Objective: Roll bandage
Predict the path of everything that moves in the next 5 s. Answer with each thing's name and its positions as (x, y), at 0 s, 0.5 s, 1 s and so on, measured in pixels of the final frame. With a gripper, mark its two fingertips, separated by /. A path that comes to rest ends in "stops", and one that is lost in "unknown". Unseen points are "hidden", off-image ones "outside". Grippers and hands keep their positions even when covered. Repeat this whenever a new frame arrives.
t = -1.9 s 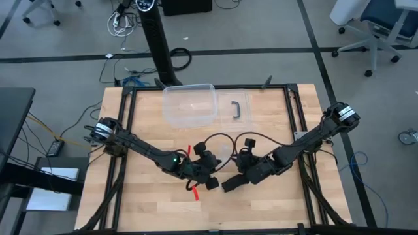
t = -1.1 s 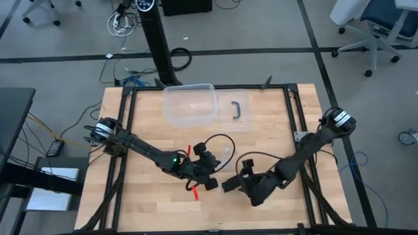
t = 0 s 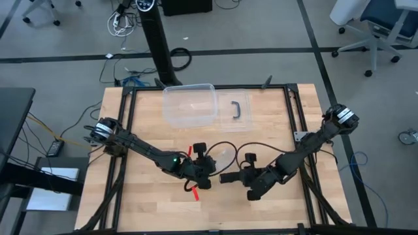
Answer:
clear plastic bag: (220, 161) (214, 162) (211, 162) (217, 167) (222, 172) (225, 167) (226, 164) (226, 163) (227, 161) stops
black rolled bandage: (231, 177) (232, 181) (234, 186) stops
robot's left gripper: (216, 162)/(216, 162) (210, 159)/(210, 159) (206, 161)/(206, 161) (213, 165)/(213, 165) (222, 169)/(222, 169) (224, 165)/(224, 165) (223, 159)/(223, 159) (226, 160)/(226, 160) (226, 160)/(226, 160) (228, 161)/(228, 161) (228, 166)/(228, 166)
robot's right gripper: (237, 178)/(237, 176) (238, 183)/(238, 178) (238, 186)/(237, 175) (226, 173)/(225, 167) (226, 171)/(224, 167) (228, 165)/(228, 164) (238, 166)/(238, 166) (234, 169)/(234, 167) (227, 159)/(227, 159) (228, 155)/(228, 155) (223, 161)/(223, 160)

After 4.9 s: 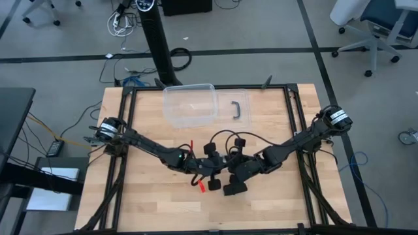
clear plastic bag: (228, 159) (229, 157) (239, 149) (247, 143) (249, 138) (235, 130) (222, 126) (216, 127) (213, 128) (213, 135) (221, 135)
robot's left gripper: (228, 165)/(228, 165) (227, 162)/(227, 162) (236, 155)/(236, 155) (242, 152)/(242, 152) (242, 147)/(242, 147) (228, 139)/(228, 139) (208, 140)/(208, 140) (206, 136)/(206, 136) (208, 134)/(208, 134) (209, 137)/(209, 137) (211, 155)/(211, 159)
robot's right gripper: (223, 157)/(223, 157) (231, 164)/(232, 160) (241, 176)/(243, 169) (237, 162)/(241, 157) (238, 166)/(242, 161) (237, 162)/(240, 157) (218, 160)/(219, 155) (217, 149)/(219, 145) (215, 147)/(218, 142) (217, 143)/(217, 143) (230, 141)/(230, 141)

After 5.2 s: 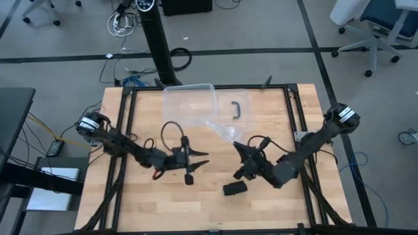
clear plastic bag: (225, 132) (225, 143) (224, 154) (223, 159) (222, 160) (221, 162) (220, 163) (218, 164) stops
robot's left gripper: (209, 155)/(210, 161) (201, 150)/(203, 157) (198, 151)/(200, 158) (202, 152)/(202, 159) (202, 154)/(202, 157) (201, 153)/(201, 154) (206, 156)/(206, 156) (206, 161)/(206, 161) stops
robot's right gripper: (234, 142)/(234, 142) (238, 160)/(238, 159) (238, 165)/(238, 165) (237, 169)/(237, 169) (237, 168)/(237, 168) (236, 168)/(236, 168) (239, 169)/(242, 163) (223, 168)/(223, 168) (222, 167)/(222, 166) (224, 168)/(225, 164) (228, 169)/(229, 164)

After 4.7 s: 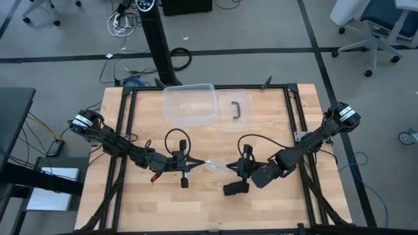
clear plastic bag: (217, 166) (217, 166) (217, 166) (218, 165) (221, 159) (223, 156) (224, 157) (223, 159) (221, 161) (220, 162) (218, 162)
robot's left gripper: (205, 163)/(205, 163) (205, 163)/(205, 163) (205, 163)/(205, 163) (205, 162)/(205, 162) (205, 166)/(205, 166) (205, 164)/(205, 165) (212, 156)/(213, 163) (214, 155)/(214, 158) (213, 158)/(213, 158) stops
robot's right gripper: (227, 166)/(227, 166) (228, 170)/(229, 165) (225, 169)/(226, 166) (225, 168)/(225, 164) (228, 159)/(228, 159) (233, 156)/(233, 156) (233, 157)/(233, 157) (233, 157)/(233, 157) (235, 156)/(236, 154) (228, 158)/(228, 158) (227, 161)/(227, 161)

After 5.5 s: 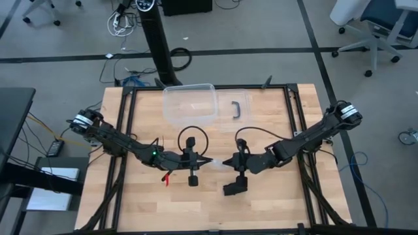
clear plastic bag: (217, 163) (219, 164) (218, 165) (218, 165) (218, 165) (218, 165) (218, 165) (218, 163) (220, 162) (225, 166) (230, 173)
robot's left gripper: (213, 160)/(213, 160) (212, 161)/(212, 161) (212, 161)/(212, 161) (212, 161)/(212, 161) (212, 162)/(212, 162) (212, 162)/(212, 162) (212, 163)/(212, 163) (212, 163)/(212, 163) (212, 166)/(212, 166) (209, 167)/(209, 167) (213, 169)/(213, 169)
robot's right gripper: (224, 163)/(224, 163) (227, 166)/(227, 165) (231, 167)/(232, 164) (228, 167)/(228, 164) (231, 170)/(231, 166) (230, 172)/(230, 167) (231, 171)/(232, 166) (227, 167)/(227, 163) (227, 158)/(227, 157) (233, 157)/(233, 157) (246, 168)/(247, 162)

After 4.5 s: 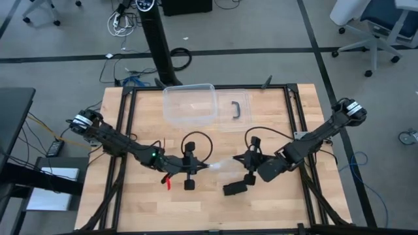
robot's left gripper: (209, 167)/(209, 167) (213, 169)/(213, 169) (215, 159)/(215, 159) (216, 158)/(216, 158) (216, 158)/(216, 158) (216, 159)/(216, 159) (214, 158)/(214, 158) (214, 158)/(214, 158) (214, 158)/(214, 158) (214, 157)/(214, 157) (211, 162)/(211, 162)
robot's right gripper: (233, 157)/(233, 157) (246, 168)/(247, 162) (247, 182)/(248, 175) (247, 176)/(248, 169) (245, 174)/(246, 167) (246, 170)/(246, 169) (247, 176)/(247, 173) (246, 177)/(248, 168) (245, 182)/(246, 173) (240, 177)/(240, 173) (246, 167)/(246, 167)

